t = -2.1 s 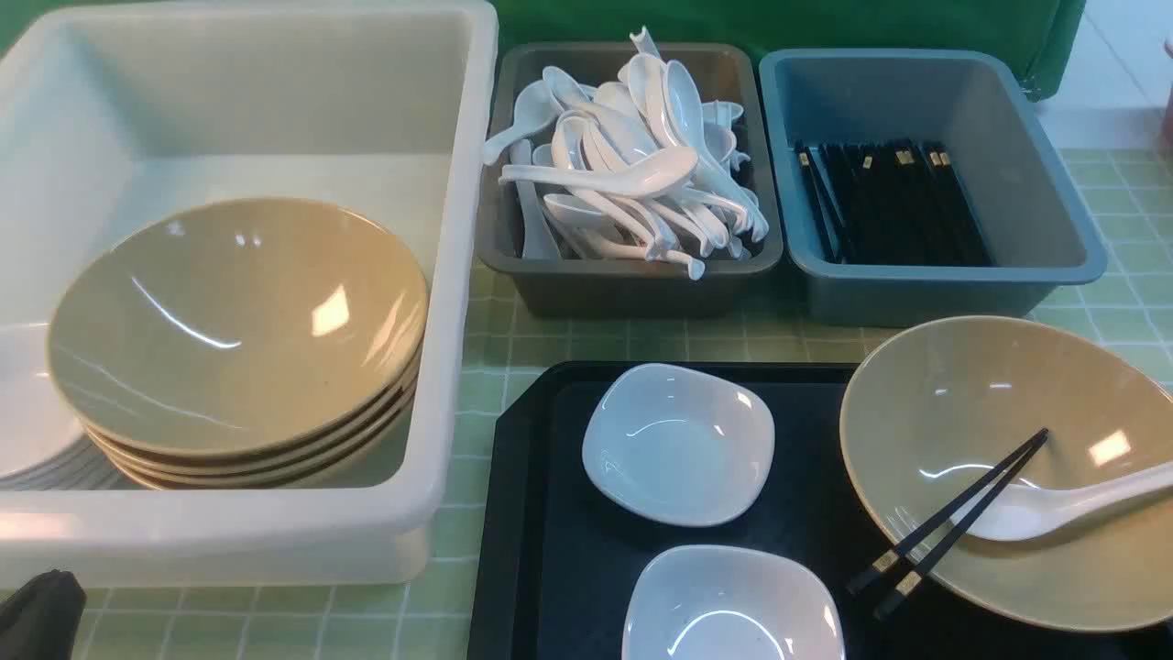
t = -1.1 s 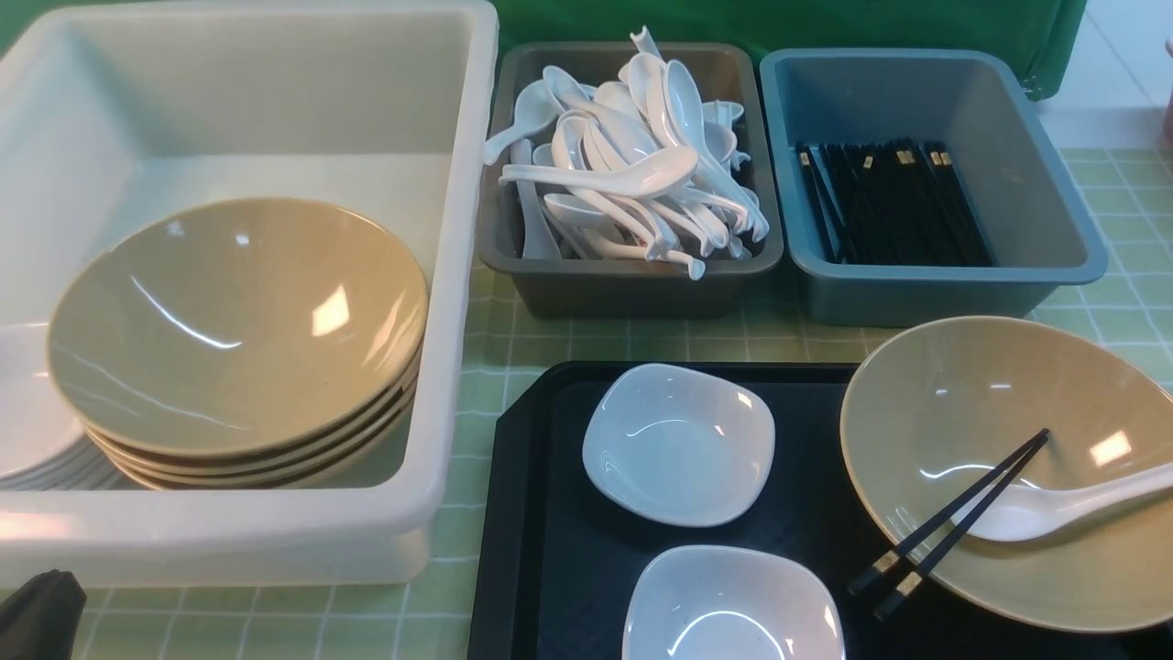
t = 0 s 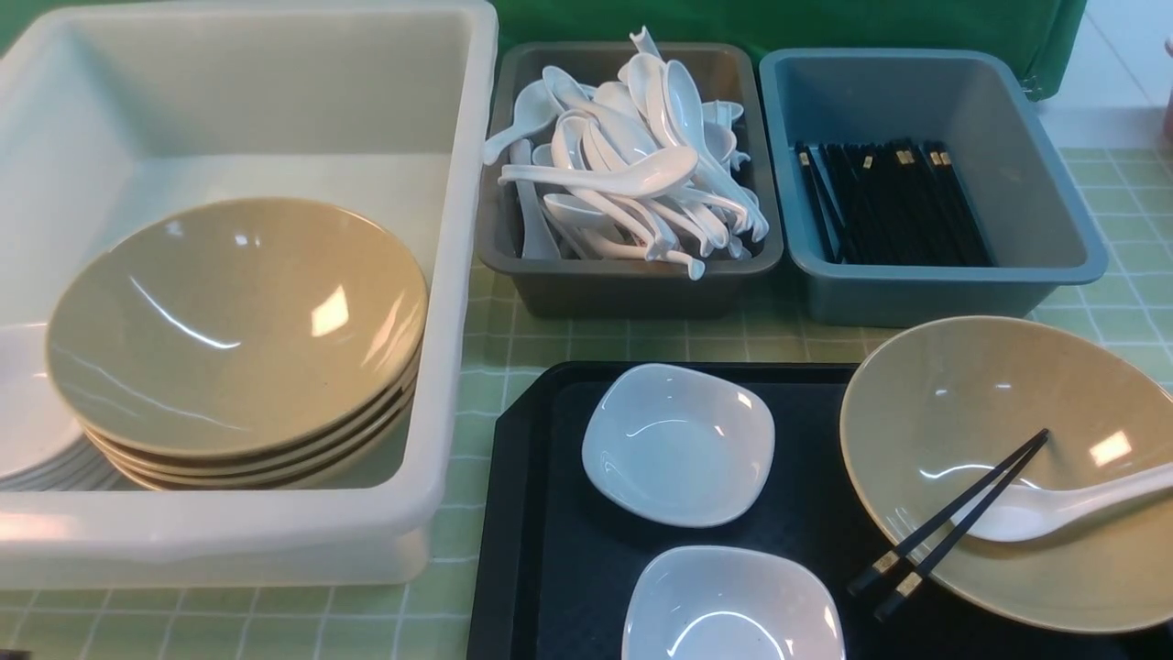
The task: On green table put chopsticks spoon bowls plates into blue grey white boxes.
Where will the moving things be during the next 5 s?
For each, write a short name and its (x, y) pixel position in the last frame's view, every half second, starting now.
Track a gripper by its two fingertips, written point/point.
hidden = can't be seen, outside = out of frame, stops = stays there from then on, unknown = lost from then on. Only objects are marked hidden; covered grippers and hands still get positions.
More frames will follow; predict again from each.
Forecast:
black chopstick with gold band: (948, 510) (948, 510) (948, 510) (948, 510) (948, 510) (946, 442) (944, 330) (941, 217) (912, 128) (888, 123) (857, 178)
black chopstick with gold band: (962, 524) (962, 524) (962, 524) (962, 524) (962, 524) (959, 455) (954, 340) (950, 224) (916, 133) (890, 127) (866, 179)
robot's left gripper: outside outside outside (304, 493)/(304, 493) (382, 594)/(382, 594) (383, 589)/(384, 589) (384, 589)/(384, 589) (391, 501)/(391, 501) (453, 447)/(453, 447) (503, 392)/(503, 392) (503, 412)/(503, 412)
robot's right gripper: outside outside outside (1051, 433)/(1073, 401) (979, 469)/(974, 410) (961, 511)/(943, 447) (938, 454)/(937, 446) (921, 277)/(924, 270) outside (883, 142)/(889, 143) (914, 85)/(958, 87)

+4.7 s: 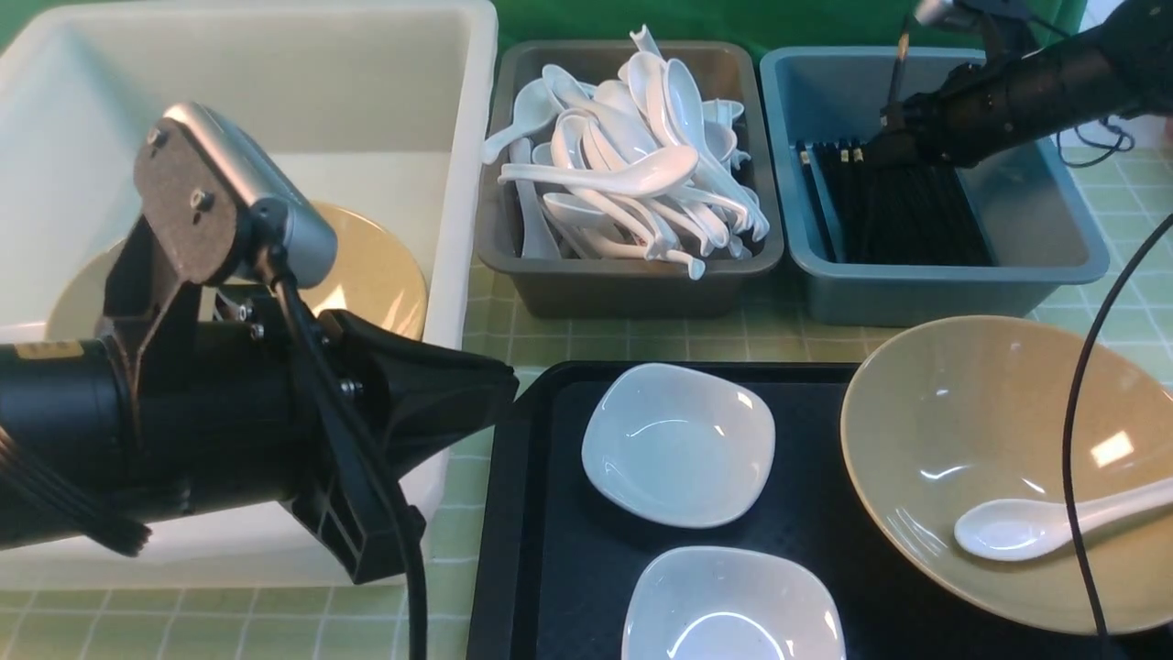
black chopstick with gold band: (885, 139) (838, 203) stops
black chopstick with gold band: (887, 143) (852, 203) stops
white soup spoon: (1061, 521) (1061, 521) (1061, 521) (1061, 521) (905, 319) (731, 185) (565, 81) (539, 121) (539, 121) hidden (539, 121)
robot's left gripper: (505, 395)/(505, 395) (477, 404)/(477, 404) (373, 487)/(373, 487) (367, 486)/(367, 486) (366, 474)/(366, 474) (366, 429)/(366, 429) (349, 413)/(349, 414) (331, 460)/(331, 461) (571, 501)/(577, 505) (828, 398)/(904, 421) (896, 428)/(904, 430)
robot's right gripper: (890, 135)/(907, 137) (968, 64)/(1017, 47) (1084, 488)/(1076, 418) (1083, 509)/(1075, 473) (933, 314)/(938, 292) outside (648, 54)/(695, 25) (866, 77)/(920, 37) outside outside outside

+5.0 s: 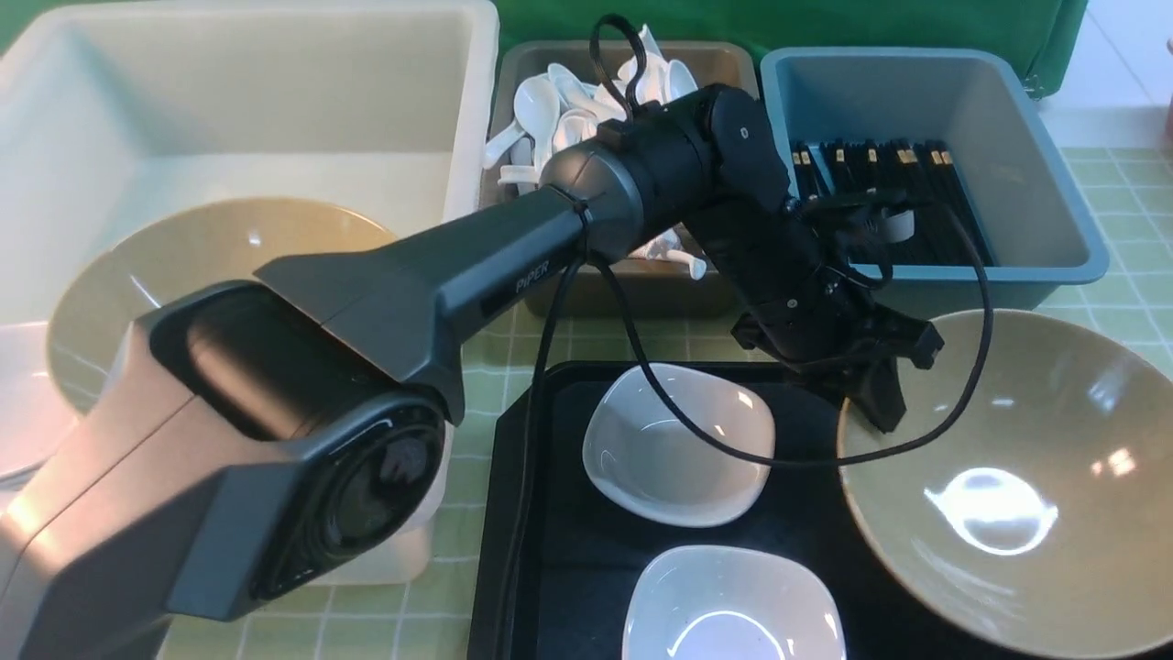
large tan bowl: (1026, 488) (736, 306) (463, 179) (256, 270) (224, 301) (231, 312) stops
small white dish: (678, 444) (678, 444) (678, 444) (678, 444) (678, 444) (678, 444) (678, 444) (678, 444) (687, 447) (708, 446) (682, 348)
robot's left gripper: (896, 428)/(904, 430) (818, 171)/(821, 171) (234, 172)/(236, 171) (72, 294)/(74, 293) (66, 342)/(91, 323) outside/(70, 282) (341, 282)/(427, 300) (598, 351)/(670, 367) (596, 424)/(663, 443) (654, 440)/(668, 444) (657, 339)/(659, 339)
robot's right gripper: outside outside (1032, 337)/(1034, 332) (756, 419)/(760, 409) (683, 391)/(694, 377) (763, 331)/(805, 305) (814, 374)/(858, 355) (932, 383)/(976, 349) (968, 393)/(1011, 355) (971, 400)/(1014, 361) (994, 440)/(1026, 382)

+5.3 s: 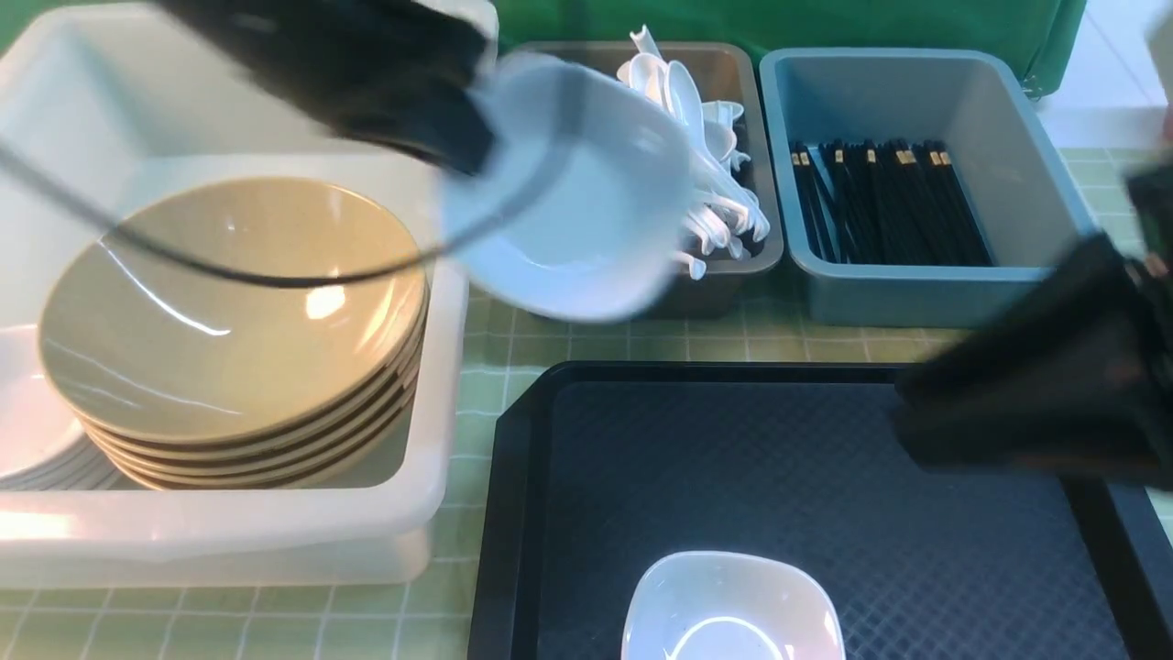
small white dish: (566, 187) (27, 255) (0, 328) (0, 351) (0, 365) (0, 391) stops
small white dish: (733, 636) (733, 636) (733, 636) (733, 636) (733, 636) (733, 636) (733, 636) (733, 636) (733, 636) (733, 636) (750, 518)
robot's left gripper: (488, 160)/(490, 161) outside outside outside outside outside/(6, 407) outside/(7, 301) (518, 480)/(585, 510) (609, 587)/(680, 598) (654, 608)/(702, 621) (676, 516)/(678, 516)
robot's right gripper: (909, 370)/(916, 333) (431, 295)/(432, 290) (328, 325)/(329, 320) (338, 360)/(340, 354) (370, 395)/(372, 387) (505, 272)/(508, 264) (721, 394)/(723, 385) (909, 512)/(911, 499) (910, 469)/(915, 452) stops

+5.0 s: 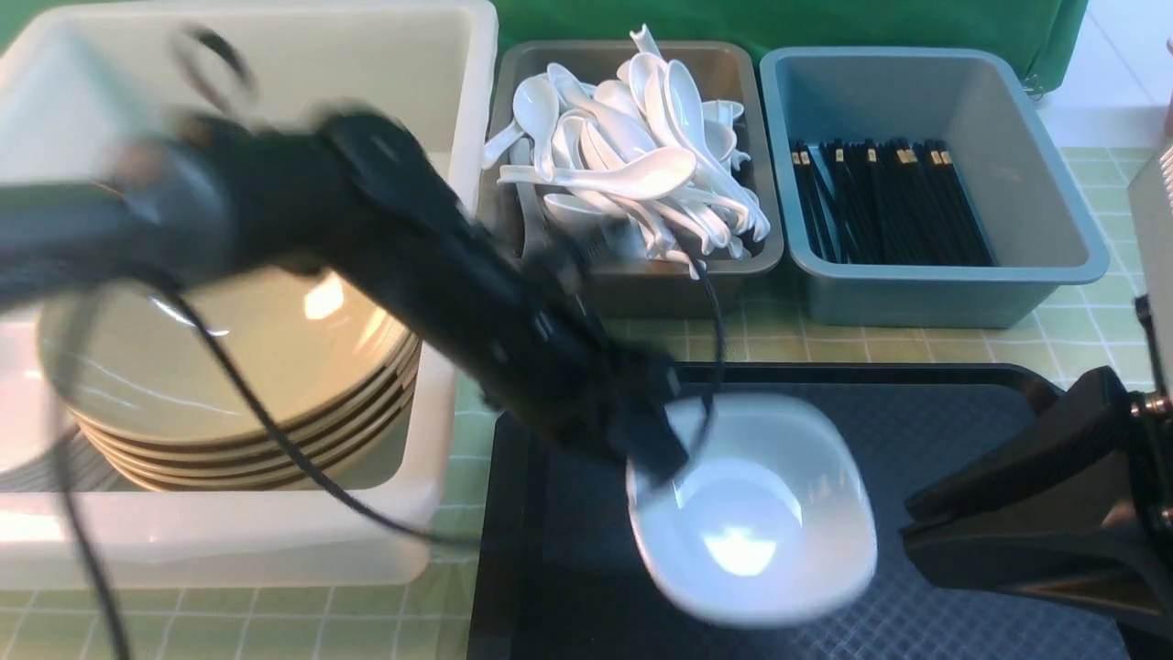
small white dish: (751, 510) (594, 293) hidden (0, 388) stops
robot's left gripper: (672, 483)/(675, 483) (236, 192)/(238, 192) outside outside outside (261, 275)/(344, 289) (266, 492)/(267, 493) outside outside (121, 533)/(121, 533) (152, 611)/(152, 611)
robot's right gripper: (908, 475)/(913, 451) (582, 275)/(588, 253) (303, 430)/(311, 405) (355, 401)/(364, 377) (426, 345)/(436, 323) (849, 301)/(867, 283) outside outside outside stops

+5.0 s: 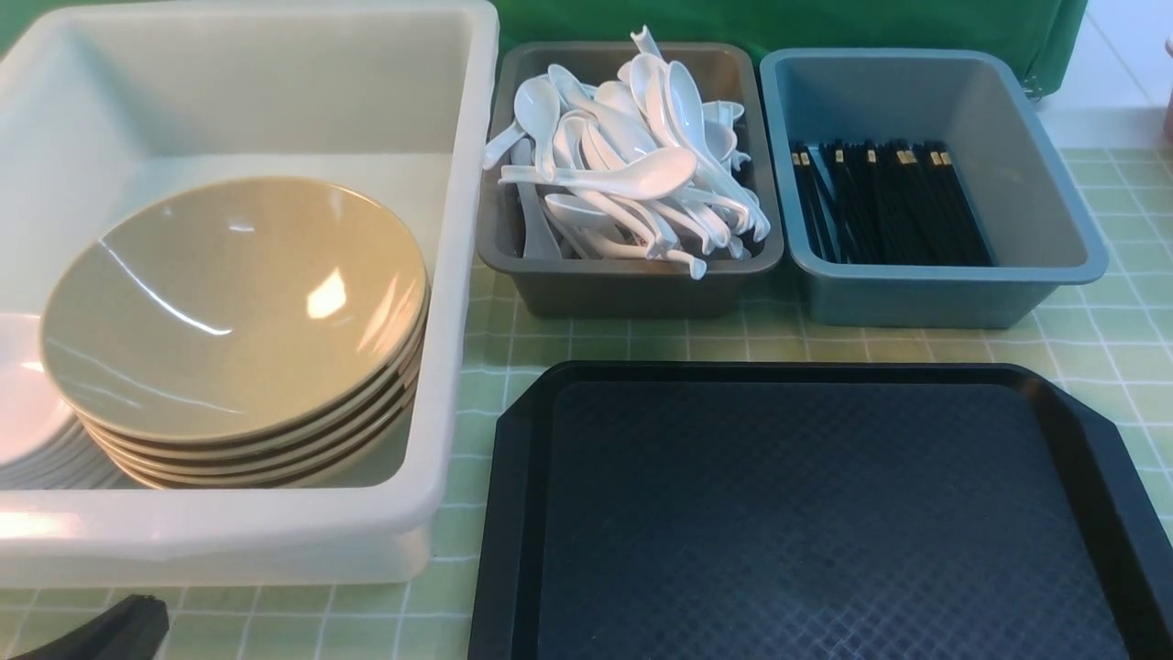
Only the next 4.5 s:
robot's left gripper: (152, 611)/(152, 611) (130, 604)/(130, 604) (121, 599)/(121, 599) (121, 599)/(121, 599) (121, 599)/(121, 599) (121, 598)/(121, 598) (121, 598)/(121, 598) (121, 598)/(121, 598) (119, 594)/(119, 594) (114, 584)/(114, 584)

